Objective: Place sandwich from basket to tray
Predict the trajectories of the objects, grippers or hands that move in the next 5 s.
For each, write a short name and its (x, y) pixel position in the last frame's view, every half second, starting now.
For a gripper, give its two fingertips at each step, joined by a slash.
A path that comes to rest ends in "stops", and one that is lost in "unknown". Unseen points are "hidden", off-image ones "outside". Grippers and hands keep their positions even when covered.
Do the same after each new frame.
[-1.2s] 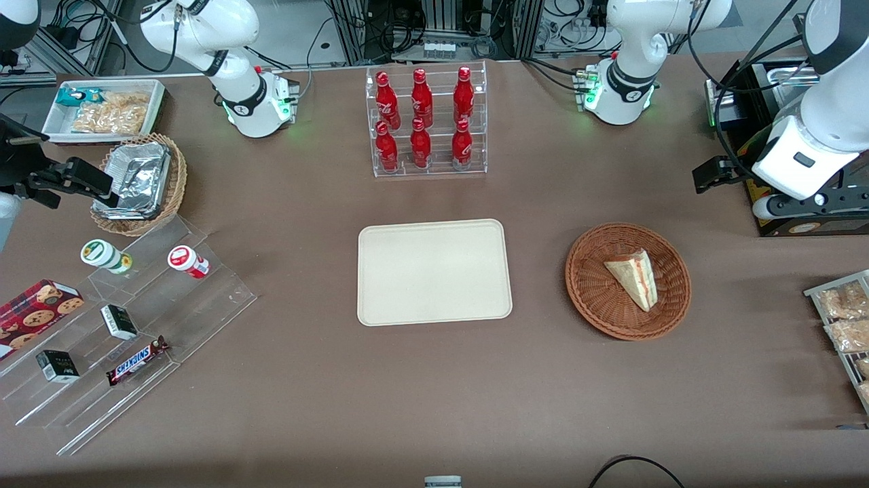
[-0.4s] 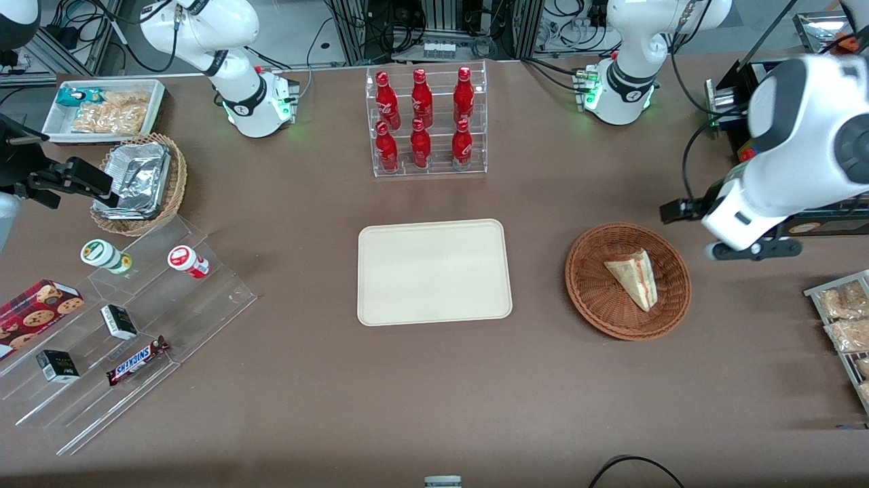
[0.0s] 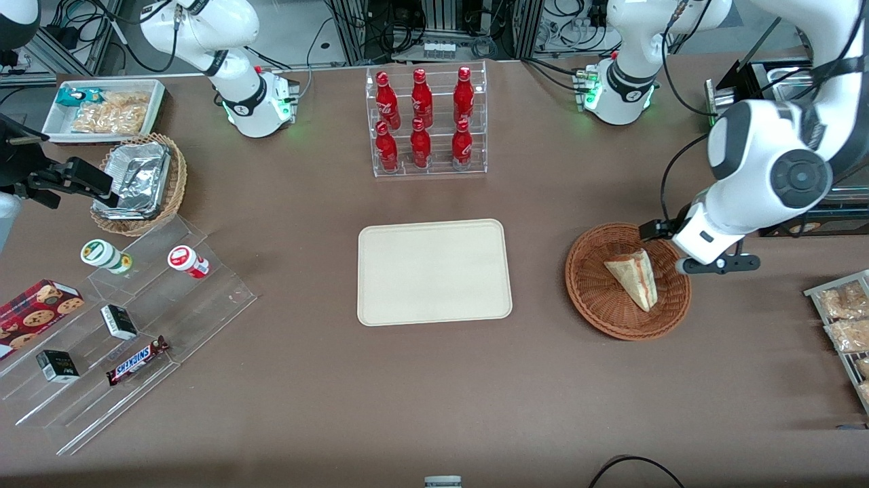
wedge sandwich: (634, 278) (634, 278) (634, 278) (634, 278) (628, 277) (594, 274) (527, 274) (473, 269) (449, 266) (443, 267) (437, 268)
gripper: (647, 237)/(690, 234) (634, 254)/(671, 244) (630, 270)/(660, 251) (624, 274)/(650, 255) (629, 268)/(636, 263) (597, 256)/(603, 255) (525, 250)/(531, 249) (465, 250)/(471, 249) (440, 246)/(445, 244) (437, 248)/(442, 247) (434, 252)/(440, 251)

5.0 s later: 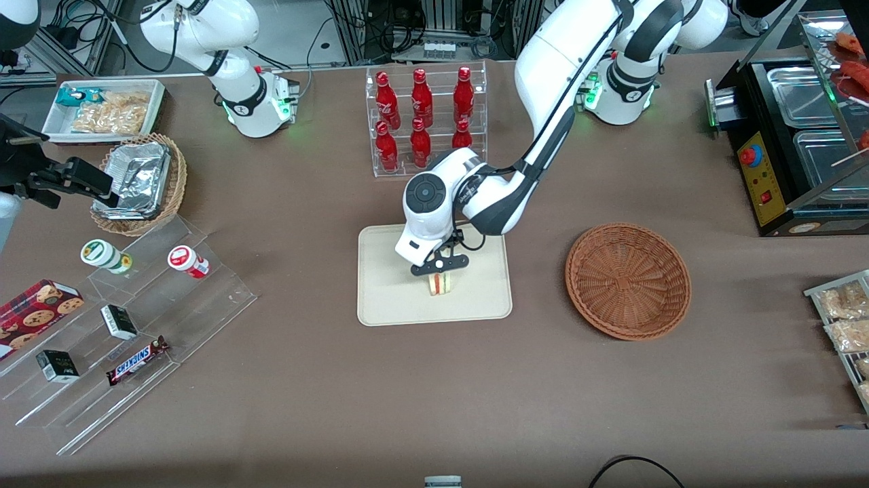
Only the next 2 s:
gripper: (434, 252)/(440, 251) (415, 255)/(442, 250) (431, 242)/(471, 232) (521, 252)/(562, 236) (586, 248)/(630, 236)

